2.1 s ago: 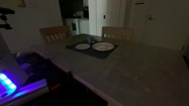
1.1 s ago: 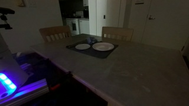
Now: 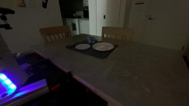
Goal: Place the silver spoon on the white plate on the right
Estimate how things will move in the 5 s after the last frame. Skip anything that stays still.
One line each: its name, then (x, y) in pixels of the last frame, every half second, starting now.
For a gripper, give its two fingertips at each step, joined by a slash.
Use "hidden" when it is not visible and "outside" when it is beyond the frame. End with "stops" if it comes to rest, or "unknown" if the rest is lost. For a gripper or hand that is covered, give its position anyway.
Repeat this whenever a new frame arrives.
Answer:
gripper: (45, 6)/(45, 7) (47, 16)/(48, 16) (48, 22)/(50, 22) (48, 23)/(50, 23) (55, 29)/(55, 27) (61, 31)/(58, 29) (62, 32)/(60, 30) (67, 35)/(64, 34) (70, 39)/(67, 37) (72, 42)/(70, 39) (72, 46)/(70, 42)

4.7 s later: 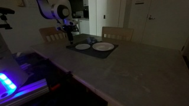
gripper: (72, 44)/(70, 40) (71, 46)/(69, 42) (72, 45)/(69, 40) (74, 45)/(71, 40) (74, 46)/(71, 42) (75, 46)/(72, 42) (75, 46)/(73, 42) (76, 46)/(73, 42) (76, 44)/(73, 41) (75, 45)/(73, 43) (74, 46)/(72, 44)

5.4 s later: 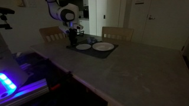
silver spoon: (74, 45) (74, 45) (74, 44) (75, 43) (76, 41) (80, 42) (87, 44) (95, 44) (96, 45) (97, 46) (98, 47)
gripper: (74, 46)/(72, 45) (73, 46)/(72, 45) (73, 46)/(72, 45) (72, 43)/(72, 43) (74, 42)/(74, 41) (80, 43)/(79, 42) (86, 45)/(86, 44) (93, 46)/(92, 45) (95, 47)/(94, 46) (95, 49)/(94, 48) (94, 48)/(93, 47)

